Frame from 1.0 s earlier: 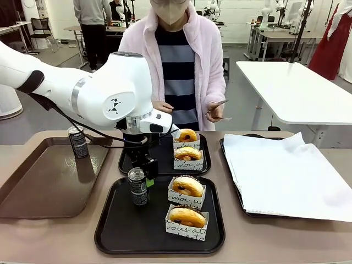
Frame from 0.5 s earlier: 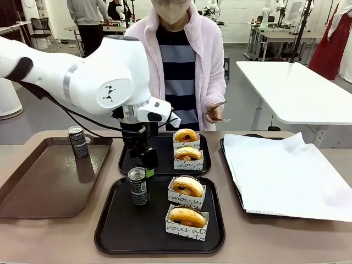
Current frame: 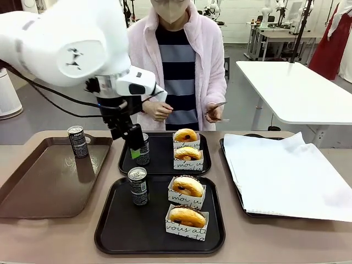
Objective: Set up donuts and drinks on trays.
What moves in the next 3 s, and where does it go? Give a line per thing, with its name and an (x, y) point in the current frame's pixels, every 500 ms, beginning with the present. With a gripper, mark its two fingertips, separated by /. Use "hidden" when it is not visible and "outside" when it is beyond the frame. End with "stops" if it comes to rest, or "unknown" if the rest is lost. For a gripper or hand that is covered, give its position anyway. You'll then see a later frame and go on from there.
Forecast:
robot's left gripper: (137, 158)/(120, 141) (126, 157)/(107, 140) (104, 160)/(85, 147) (37, 173)/(10, 166) (42, 177)/(16, 170) (19, 157)/(5, 167) outside

